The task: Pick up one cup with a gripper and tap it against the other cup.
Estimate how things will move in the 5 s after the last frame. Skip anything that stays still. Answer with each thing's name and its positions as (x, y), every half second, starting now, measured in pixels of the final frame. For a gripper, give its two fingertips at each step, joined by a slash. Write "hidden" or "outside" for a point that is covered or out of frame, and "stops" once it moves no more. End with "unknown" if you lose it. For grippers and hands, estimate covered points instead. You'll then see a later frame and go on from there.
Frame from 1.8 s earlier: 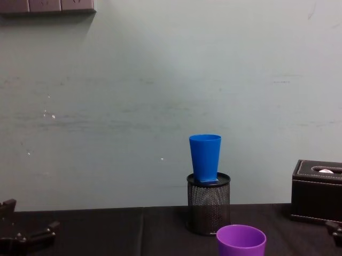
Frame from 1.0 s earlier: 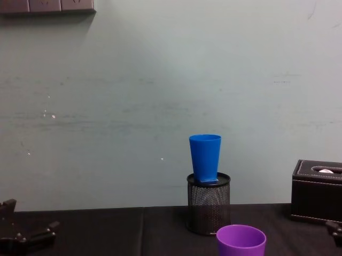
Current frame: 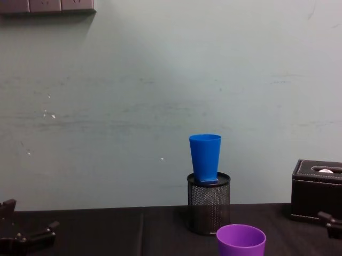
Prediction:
purple plastic cup: (241, 255) (241, 255) (241, 255) (241, 255) (241, 255) (239, 254) (239, 254) (239, 250) (234, 222) (227, 170) (226, 150)
robot's right gripper: (322, 219)/outside (306, 244)/(336, 215) outside/(301, 244) outside/(270, 246) outside/(250, 237) outside/(239, 234) outside/(240, 234) (214, 254)/(236, 236) (208, 219)/(228, 204) (200, 155)/(221, 148) (199, 135)/(220, 129)

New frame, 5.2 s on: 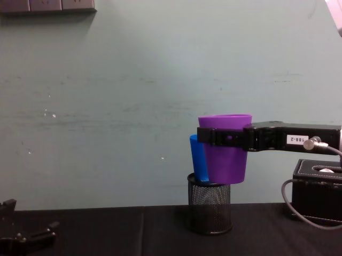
purple plastic cup: (226, 148) (226, 149) (226, 149) (224, 148) (223, 139) (220, 141) (216, 140) (213, 140) (212, 136) (211, 135) (211, 131)
robot's right gripper: (199, 135)/(220, 129) (199, 136)/(220, 130) (199, 137)/(220, 131) (198, 136)/(219, 130) (198, 128)/(219, 124) (197, 130)/(218, 127) (194, 129)/(214, 126) (192, 130)/(213, 126) (192, 126)/(213, 123) (191, 126)/(212, 122) (191, 121)/(212, 118)

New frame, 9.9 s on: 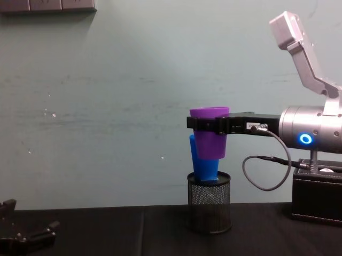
purple plastic cup: (210, 132) (219, 133) (229, 148) (239, 180) (247, 222) (246, 235) (245, 248) (244, 254) (240, 251) (239, 255) (242, 255)
robot's right gripper: (189, 123)/(210, 118) (197, 123)/(218, 119) (206, 138)/(227, 133) (213, 170)/(235, 162) (219, 213)/(242, 199) (219, 243)/(241, 230) (218, 254)/(240, 240) (218, 253)/(240, 239) (212, 245)/(234, 231) outside/(236, 240) outside/(238, 250)

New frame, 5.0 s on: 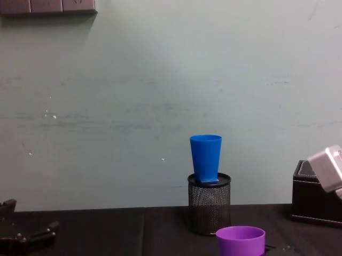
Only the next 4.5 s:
robot's right gripper: outside/(238, 250) outside/(239, 250) outside/(242, 247) (215, 255)/(246, 235) (217, 236)/(249, 217) (223, 220)/(256, 205) (274, 204)/(315, 201) (294, 227)/(338, 224) (292, 224)/(337, 221) (292, 223)/(336, 221)

